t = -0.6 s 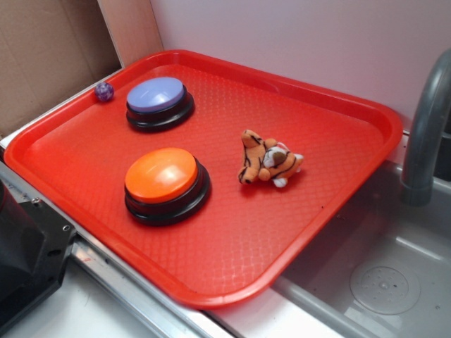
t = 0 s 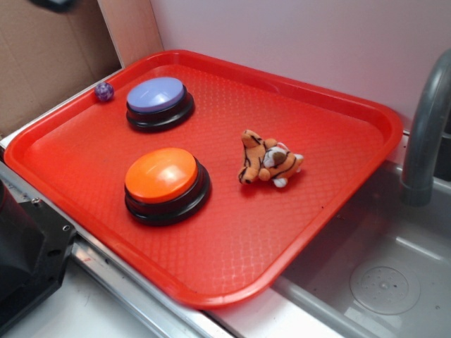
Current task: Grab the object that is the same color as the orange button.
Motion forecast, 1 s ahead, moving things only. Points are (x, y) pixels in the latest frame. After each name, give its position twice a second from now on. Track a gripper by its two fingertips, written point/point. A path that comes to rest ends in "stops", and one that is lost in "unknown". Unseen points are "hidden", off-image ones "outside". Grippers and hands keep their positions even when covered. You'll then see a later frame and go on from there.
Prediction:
robot's right gripper: (52, 8)/(82, 22) (246, 96)/(252, 135) (290, 154)/(278, 195)

